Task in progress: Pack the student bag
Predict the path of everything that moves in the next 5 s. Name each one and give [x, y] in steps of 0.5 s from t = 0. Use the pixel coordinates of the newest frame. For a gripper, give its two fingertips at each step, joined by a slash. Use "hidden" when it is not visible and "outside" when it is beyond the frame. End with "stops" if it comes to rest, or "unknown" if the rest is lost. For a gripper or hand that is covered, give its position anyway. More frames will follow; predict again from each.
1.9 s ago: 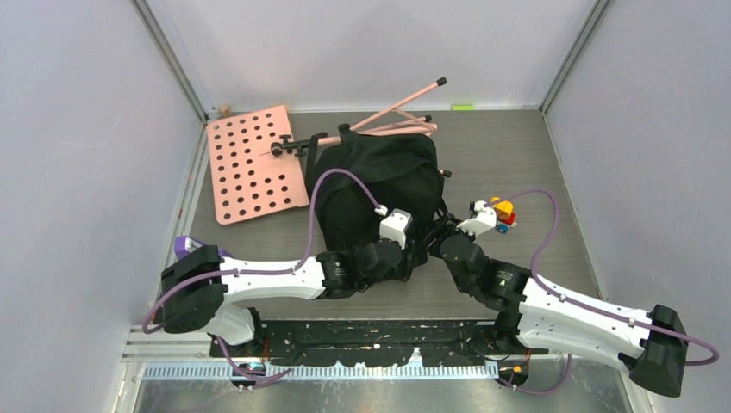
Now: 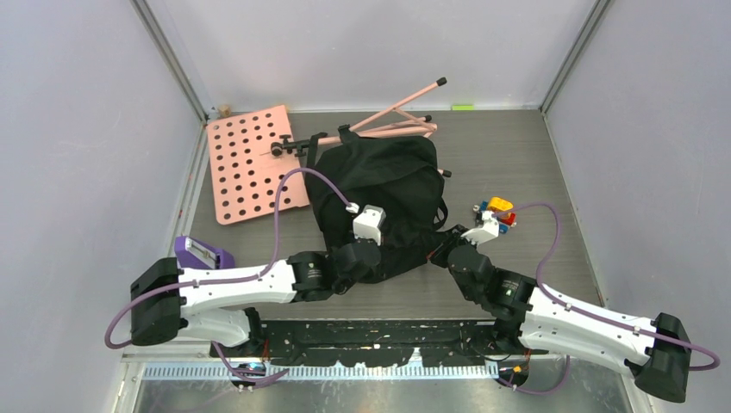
robot's left gripper: [386, 251]/[387, 251] [377, 254]/[378, 254] [367, 259]/[368, 259] [357, 260]/[358, 260] [354, 261]/[355, 261] [361, 269]/[362, 269] [360, 269]/[361, 270] [361, 269]/[361, 270] [361, 267]/[362, 267] [365, 264]/[366, 264] [363, 259]/[364, 259]
robot's right gripper: [426, 233]/[426, 233] [426, 232]/[427, 233] [427, 232]/[428, 232] [427, 231]/[428, 231] [424, 228]/[432, 230] [404, 241]/[426, 225] [382, 273]/[394, 248] [380, 257]/[391, 236] [381, 243]/[381, 243] [389, 244]/[389, 244] [396, 248]/[396, 248]

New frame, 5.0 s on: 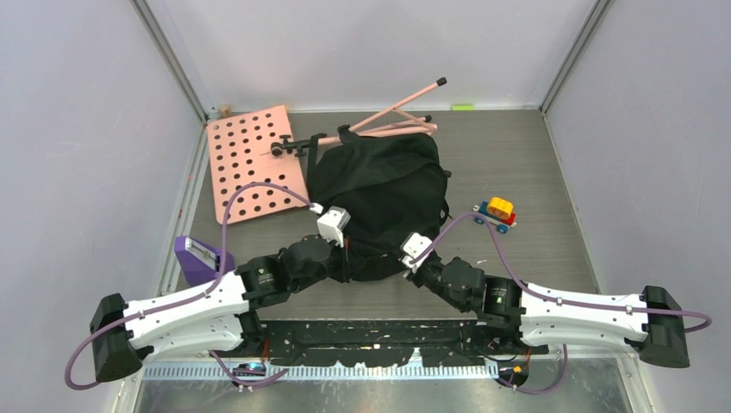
robot's left gripper: [363, 258]/[363, 258] [333, 263]/[334, 263] [348, 264]/[361, 270] [389, 275]/[407, 281] [391, 261]/[409, 263] [388, 255]/[404, 257] [390, 254]/[391, 254] [385, 255]/[385, 255] [384, 255]/[384, 255] [370, 257]/[371, 257] [356, 259]/[357, 259]
robot's right gripper: [396, 248]/[396, 248] [401, 241]/[401, 241] [402, 233]/[429, 219] [442, 218]/[476, 219] [449, 221]/[480, 223] [443, 223]/[472, 225] [440, 226]/[470, 227] [422, 238]/[448, 240] [426, 232]/[436, 234] stops

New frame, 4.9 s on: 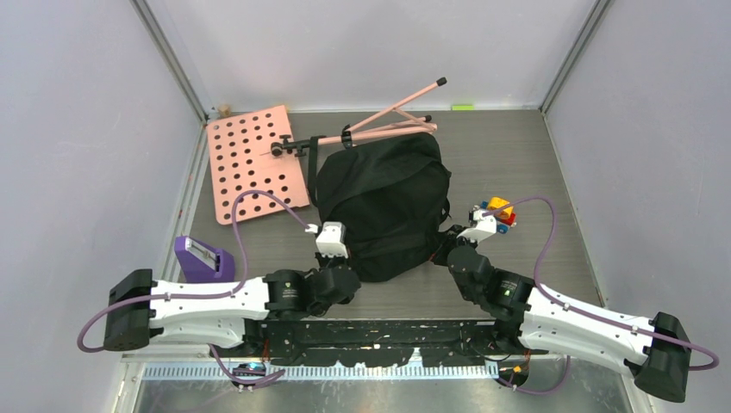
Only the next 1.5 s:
robot's left gripper: [357, 259]/[358, 259] [345, 259]/[352, 260] [325, 254]/[356, 268] [296, 241]/[329, 252]
robot's right gripper: [431, 232]/[432, 232] [429, 232]/[430, 232] [426, 221]/[461, 220] [464, 211]/[499, 217]

